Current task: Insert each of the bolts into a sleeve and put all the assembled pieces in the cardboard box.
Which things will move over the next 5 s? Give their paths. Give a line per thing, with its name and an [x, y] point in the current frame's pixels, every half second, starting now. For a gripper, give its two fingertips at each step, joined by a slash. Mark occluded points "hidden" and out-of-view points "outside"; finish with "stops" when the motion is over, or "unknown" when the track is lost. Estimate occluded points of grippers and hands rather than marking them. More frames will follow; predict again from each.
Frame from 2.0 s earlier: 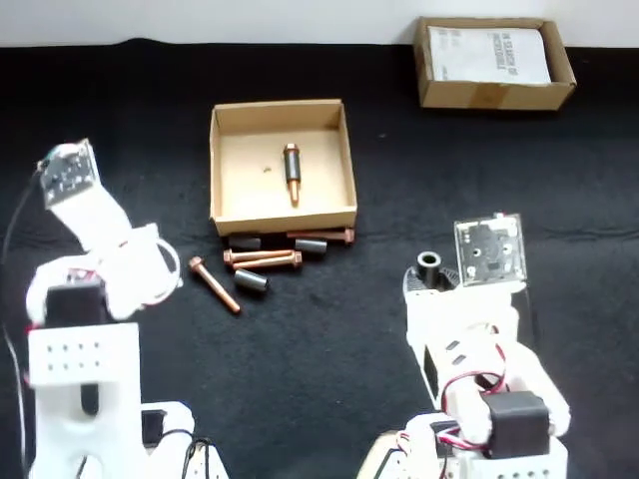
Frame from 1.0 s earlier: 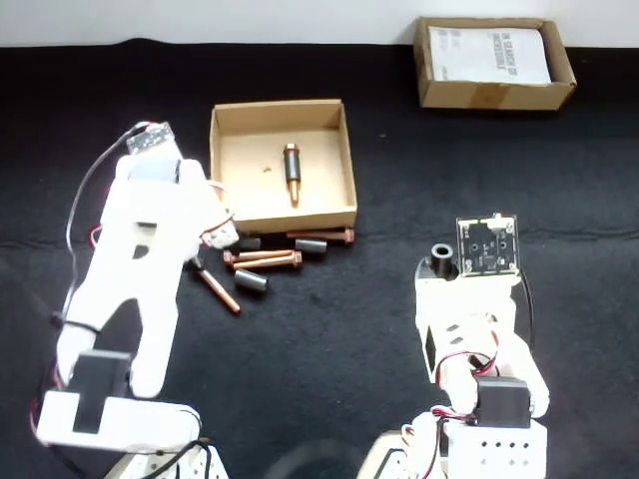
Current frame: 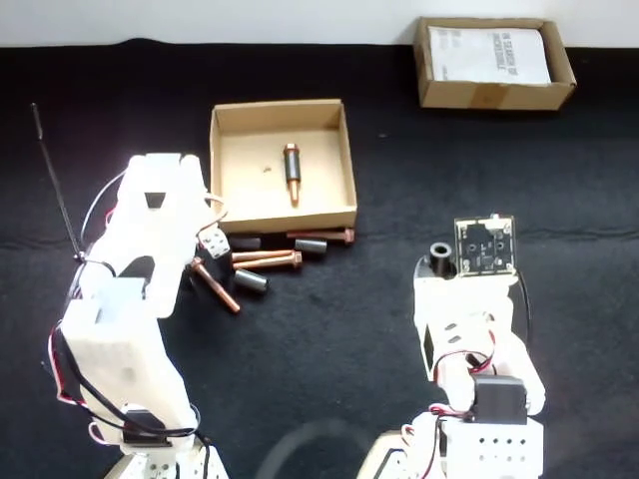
black sleeve: [440, 258] [442, 254] [437, 259] [422, 248] [410, 212] [405, 211] [401, 210] [398, 210] hidden hidden hidden
copper bolt: [215, 284] [203, 274] [197, 263] [197, 234] [233, 229] [288, 199] [342, 170] [382, 157] [399, 168] [407, 173] [403, 174]
black sleeve: [252, 280] [247, 289] [245, 292] [245, 292] [245, 292] hidden hidden hidden hidden hidden hidden
copper bolt: [268, 262] [266, 277] [266, 283] [266, 283] [266, 283] hidden hidden hidden hidden hidden hidden
left gripper: [190, 281]/[229, 261] [187, 266]/[207, 256] [184, 252]/[198, 246] [186, 218]/[200, 216] [224, 212]/[239, 213] [279, 184]/[296, 187] [334, 156]/[352, 162] [375, 143]/[394, 151] [393, 153]/[413, 162] [402, 157]/[422, 167] [397, 156]/[417, 167]
right gripper: [424, 258]/[451, 264] [426, 253]/[453, 260] [421, 259]/[448, 264] [408, 246]/[433, 250] [394, 208]/[420, 210] [389, 205]/[416, 209] [384, 202]/[413, 207] [381, 202]/[411, 208] [382, 209]/[411, 211] stops

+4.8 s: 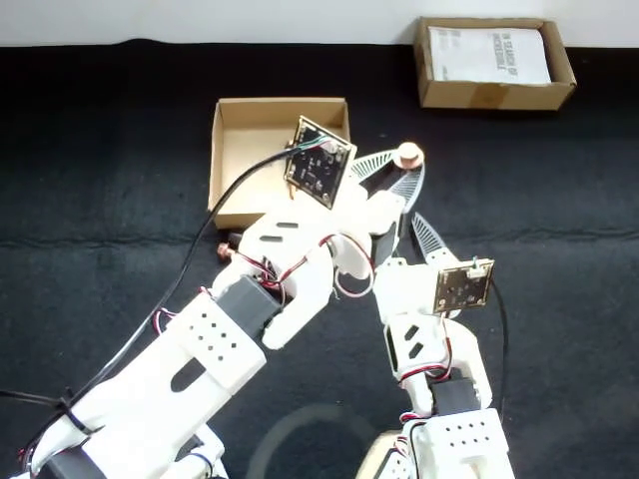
black sleeve: hidden hidden hidden [395, 216] [395, 215] [395, 215] [380, 215] [366, 206] hidden hidden hidden
copper bolt: [403, 172] [403, 177] [400, 193] [396, 210] [394, 215] [394, 213] [380, 213] [366, 204] [344, 168] [326, 141] [319, 177]
left gripper: [397, 155]/[417, 165] [397, 159]/[416, 170] [384, 172]/[412, 191] [370, 185]/[407, 213] [311, 185]/[341, 205] [222, 176]/[233, 177] [176, 213]/[185, 214] [144, 257]/[152, 258] [148, 273]/[157, 274] stops
right gripper: [381, 213]/[410, 213] [381, 213]/[410, 213] [381, 212]/[410, 213] [380, 211]/[409, 213] [380, 211]/[408, 212] [380, 211]/[408, 212] [365, 212]/[393, 213] [351, 205]/[379, 204] [331, 169]/[357, 166] [313, 145]/[337, 141] [309, 167]/[334, 161]

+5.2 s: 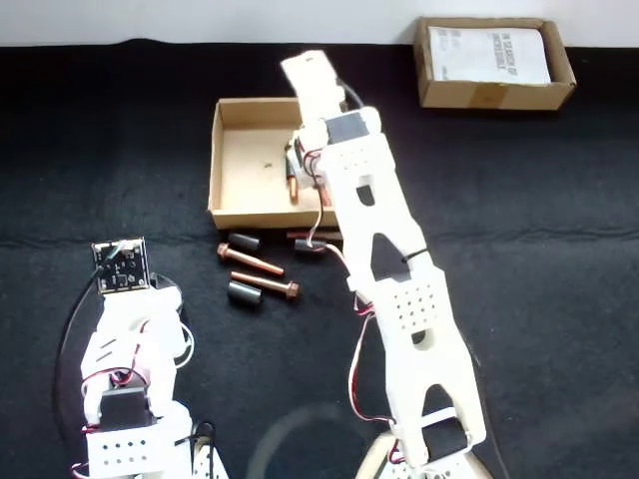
left gripper: [149, 274]/[158, 275] [149, 274]/[158, 275] [144, 274]/[153, 275] [139, 274]/[148, 275] [121, 272]/[130, 271] [104, 269]/[113, 268] stops
right gripper: [307, 177]/[332, 171] [307, 178]/[343, 168] [297, 211]/[333, 199] [287, 245]/[323, 230] [274, 272]/[306, 252] [255, 292]/[284, 267] [233, 295]/[257, 268] [241, 304]/[256, 280] [242, 297]/[254, 278] [258, 268]/[275, 250] [293, 235]/[315, 221]

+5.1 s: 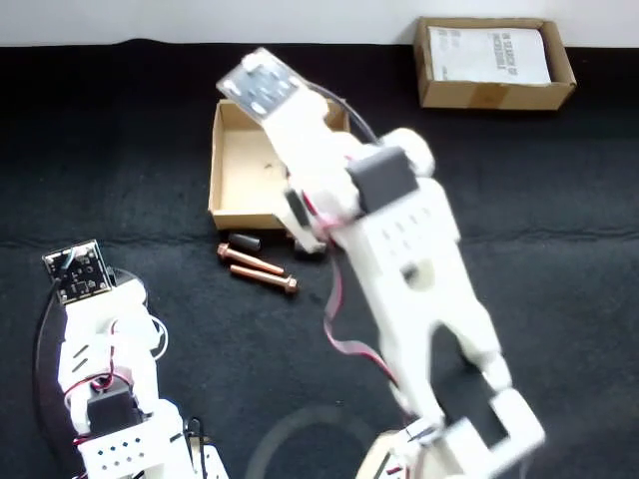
black sleeve: hidden [407, 285] [459, 299] [501, 295] [542, 291] [565, 290] [561, 294] [557, 297] [558, 297] [557, 297] [512, 292]
copper bolt: [265, 277] [265, 277] [265, 277] [265, 277] [265, 277] [264, 278] [263, 280] [263, 281] [260, 288] [261, 286] [274, 140]
left gripper: [104, 269]/[113, 268] [135, 290]/[144, 291] [168, 289]/[177, 292] [194, 284]/[200, 297] [221, 279]/[223, 301] [243, 274]/[242, 302] [259, 268]/[257, 298] [275, 262]/[272, 294] [272, 279]/[269, 297] [273, 281]/[271, 295] [287, 179]/[290, 192]
right gripper: [300, 229]/[323, 215] [398, 294]/[424, 287] [441, 300]/[470, 305] [484, 294]/[511, 302] [526, 288]/[552, 299] [550, 286]/[575, 299] [547, 288]/[571, 301] [544, 291]/[567, 304] [546, 292]/[569, 304] [546, 292]/[568, 304] [497, 290]/[523, 300]

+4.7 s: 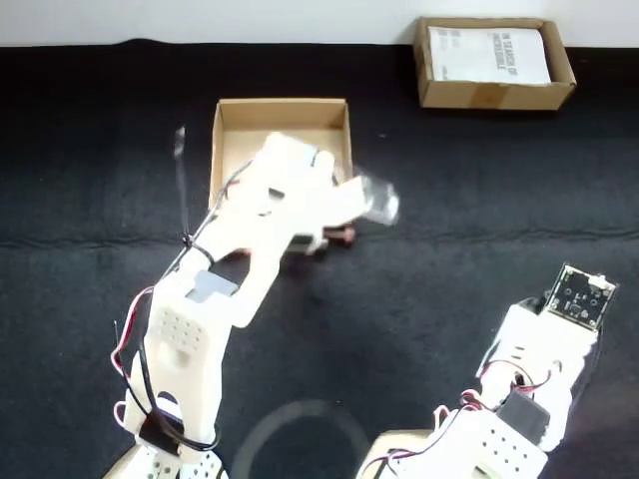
black sleeve: [546, 301] [489, 286] [428, 258] [385, 233] [365, 223] [348, 226] [348, 226] [347, 226] [346, 227] [344, 228] [349, 228]
copper bolt: hidden [274, 140] [169, 64] [105, 43] [144, 96] [229, 129] [298, 151] [352, 168] [348, 180] [339, 200] [345, 217]
left gripper: [300, 243]/[298, 257] [279, 136]/[286, 149] [166, 63]/[183, 69] [95, 45]/[121, 45] [131, 97]/[159, 97] [219, 127]/[243, 131] [288, 144]/[309, 150] [344, 160]/[363, 166] [342, 171]/[361, 178] [334, 193]/[354, 199] [322, 215]/[362, 236]
right gripper: [533, 299]/[557, 309] [473, 283]/[500, 293] [413, 255]/[440, 260] [370, 231]/[397, 232] [349, 222]/[377, 222] [331, 227]/[360, 225] [331, 228]/[359, 226] [330, 229]/[358, 227] [330, 230]/[357, 228] [328, 230]/[356, 228] [333, 229]/[361, 226]

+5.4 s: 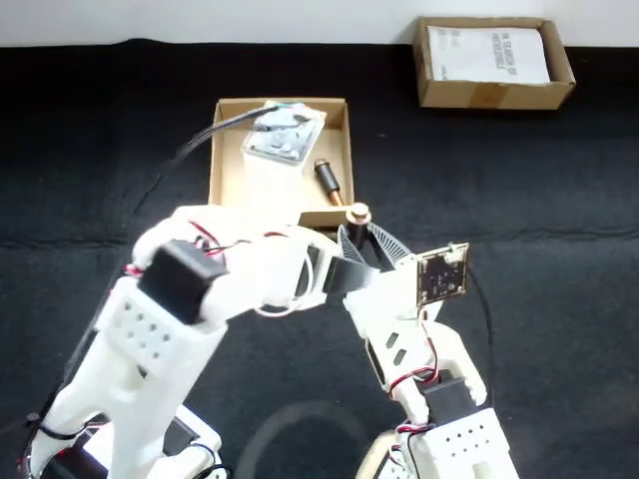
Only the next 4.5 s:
black sleeve: [357, 229] [357, 231] [365, 208] hidden hidden hidden hidden hidden hidden hidden
copper bolt: [357, 228] [357, 230] [365, 205] hidden hidden hidden hidden hidden hidden hidden
copper bolt with black sleeve: hidden [294, 170] [294, 170] [294, 170] [294, 170] [292, 170] [283, 171] [263, 173] [241, 176] [237, 177]
left gripper: [312, 231]/[378, 273] [252, 223]/[265, 229] [150, 283]/[160, 285] [141, 276]/[150, 278] [131, 269]/[141, 270] [130, 272]/[139, 272] stops
right gripper: [341, 228]/[370, 225] [342, 230]/[370, 227] [348, 206]/[379, 203] [329, 186]/[358, 182] [309, 167]/[336, 162] [303, 172]/[329, 166] [296, 180]/[329, 171] [286, 194]/[325, 182] [280, 217]/[319, 202] [299, 251]/[335, 231]

